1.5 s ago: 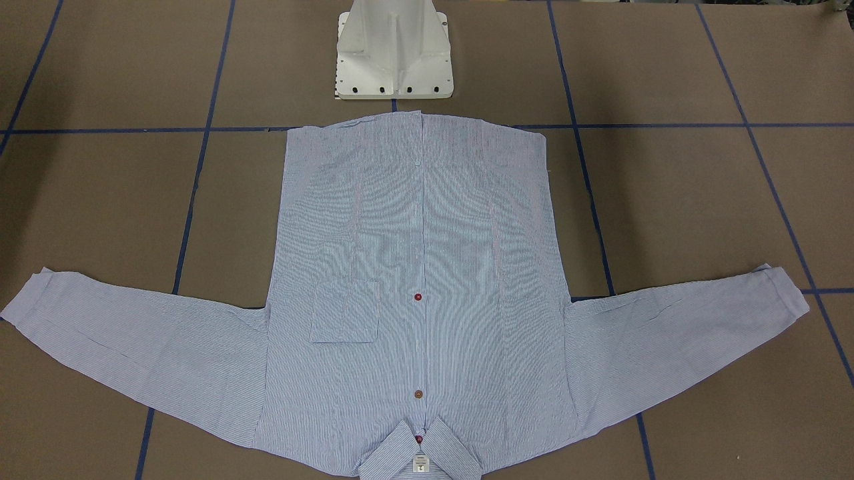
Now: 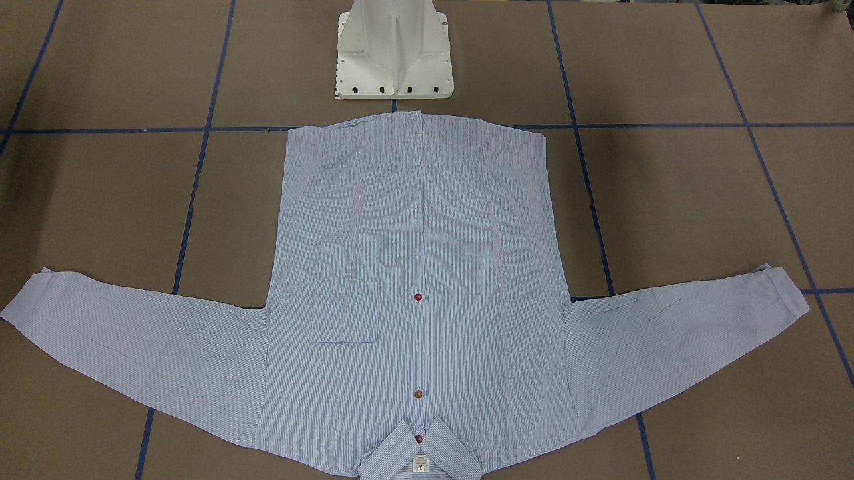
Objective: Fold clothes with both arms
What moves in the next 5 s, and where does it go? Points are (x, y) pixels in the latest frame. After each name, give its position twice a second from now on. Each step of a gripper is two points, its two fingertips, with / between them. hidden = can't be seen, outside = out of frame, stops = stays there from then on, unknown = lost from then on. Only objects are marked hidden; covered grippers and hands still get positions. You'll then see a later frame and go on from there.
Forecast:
robot's right gripper: outside outside (10, 279)/outside (40, 283)/outside (60, 279)/(12, 288) (58, 277)/(15, 285) (53, 279)/(18, 285) (57, 280)/(23, 286) (54, 281)/(33, 285) (41, 283)/(39, 283) (41, 276)/(39, 277)

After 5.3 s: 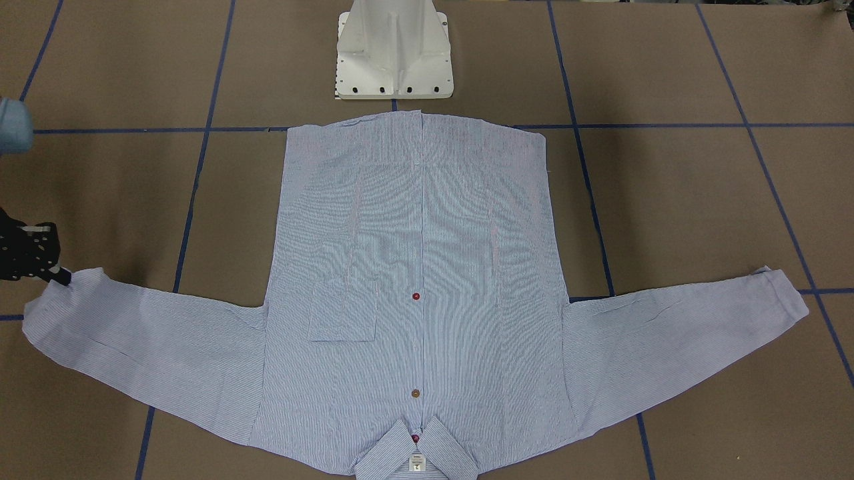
light blue striped shirt: (416, 309) (434, 306) (452, 303) (460, 301) stops
robot's left gripper: outside outside outside outside outside outside outside outside/(845, 185) outside/(821, 241) outside/(827, 295) (811, 304)/(781, 310)
robot's right gripper: (69, 282)/(66, 284) (192, 290)/(190, 292) (340, 276)/(337, 278) (418, 287)/(415, 289) (451, 300)/(449, 301) (513, 286)/(498, 295) (537, 265)/(491, 292) (495, 236)/(440, 255) (391, 227)/(331, 234) (349, 224)/(287, 227) (340, 228)/(279, 230)

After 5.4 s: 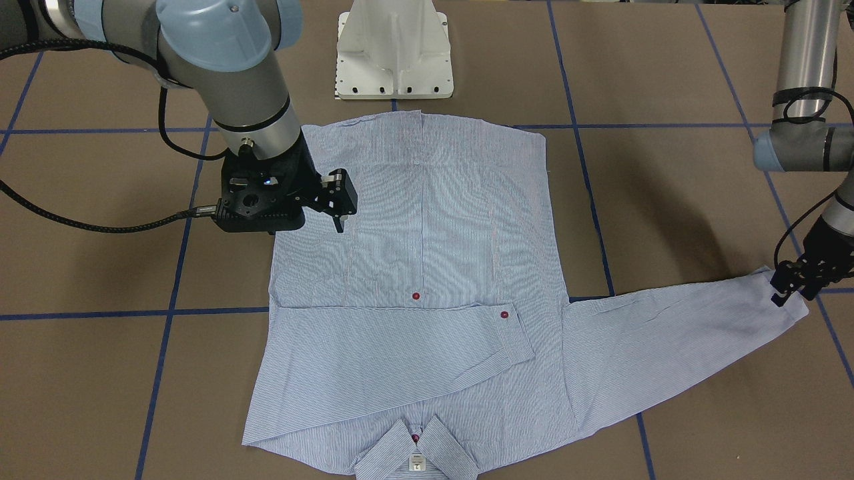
light blue striped shirt: (460, 301) (460, 301) (460, 301) (460, 301) (460, 301) (461, 301) (461, 300) (454, 299) (441, 298) (428, 297) (421, 296)
robot's left gripper: (804, 299)/(776, 304) (807, 293)/(781, 299) (806, 294)/(783, 298) (804, 294)/(784, 299) (795, 297)/(790, 299) (787, 297)/(787, 297) (792, 294)/(792, 294) (748, 305)/(748, 305) (582, 298)/(582, 299) (485, 291)/(485, 291) (459, 281)/(458, 281)
robot's right gripper: (339, 228)/(277, 231) (338, 229)/(276, 231) (338, 229)/(276, 231) (337, 229)/(275, 231) (333, 228)/(271, 230) (329, 229)/(267, 231) (284, 217)/(224, 218) (211, 208)/(149, 208) (161, 202)/(95, 206) stops

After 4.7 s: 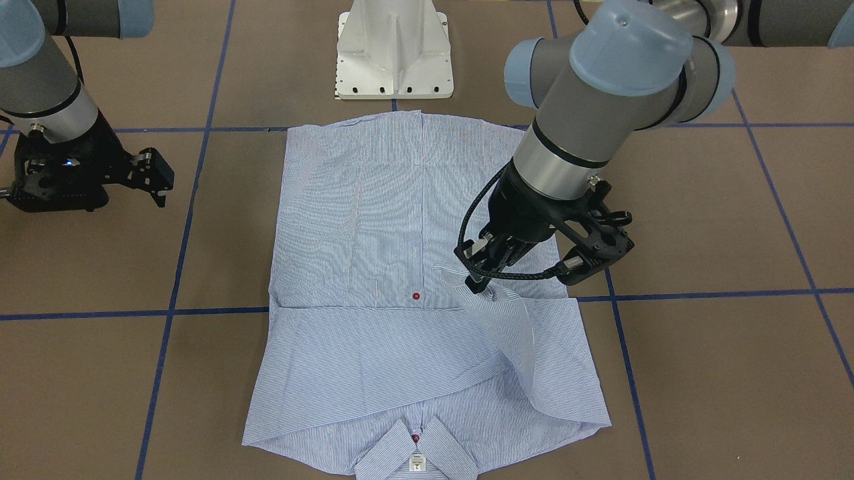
robot's left gripper: (474, 288)/(474, 288) (450, 276)/(450, 276) (431, 266)/(431, 267) (392, 263)/(392, 263) (371, 284)/(371, 284) (343, 294)/(341, 294) (339, 282)/(302, 269) (384, 276)/(336, 265) (458, 226)/(409, 220) (505, 188)/(457, 177) (506, 185)/(458, 173)
robot's right gripper: (161, 203)/(96, 208) (162, 206)/(97, 210) (162, 206)/(97, 210) (162, 206)/(97, 210) (162, 205)/(97, 209) (163, 205)/(98, 209) (161, 206)/(96, 210) (168, 201)/(103, 205) (234, 179)/(181, 184) (276, 150)/(231, 155) (299, 135)/(256, 138)

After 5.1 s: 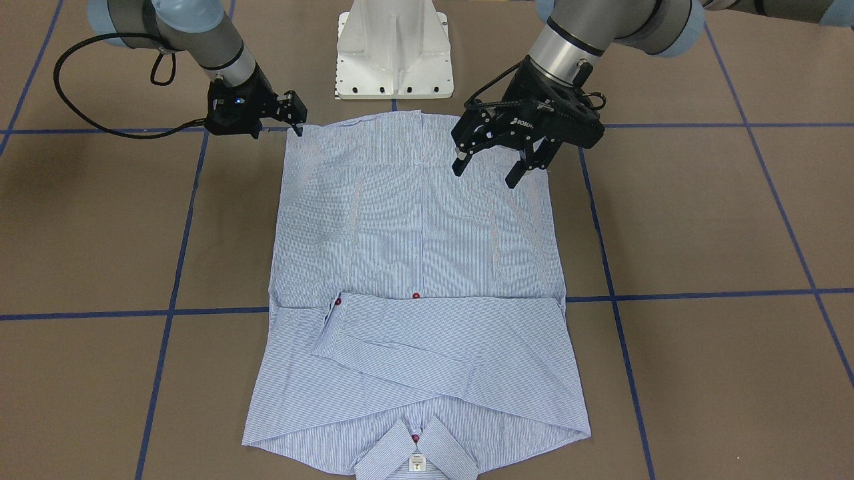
robot's right gripper: (300, 135)/(259, 137) (306, 131)/(269, 133) (309, 127)/(273, 130) (310, 126)/(278, 128) (315, 127)/(284, 129) (312, 127)/(282, 129) (309, 127)/(281, 129) (304, 129)/(284, 131) (302, 130)/(283, 131) (300, 130)/(283, 131) (294, 130)/(294, 130)

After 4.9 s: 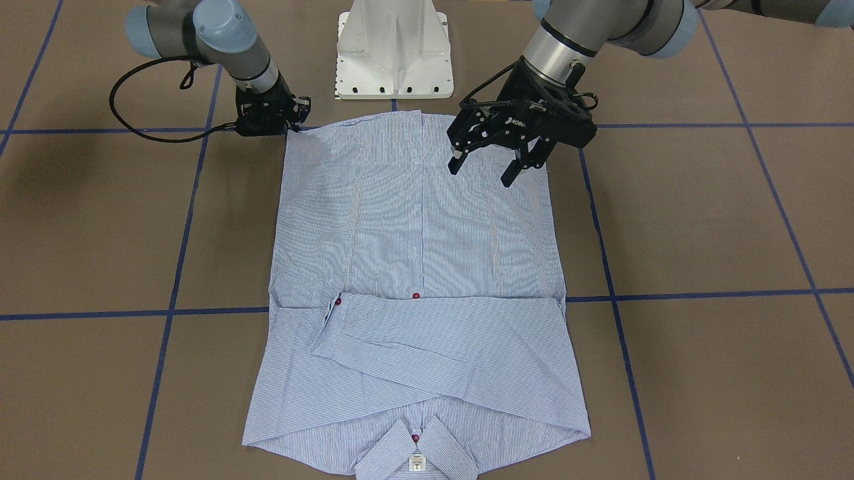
robot's left gripper: (502, 186)/(453, 173) (502, 186)/(454, 174) (515, 188)/(467, 178) (562, 181)/(519, 178) (579, 167)/(541, 170) (550, 143)/(516, 149) (544, 138)/(513, 145) (550, 140)/(521, 147) (550, 140)/(523, 147) (547, 141)/(524, 147) (543, 142)/(526, 146)

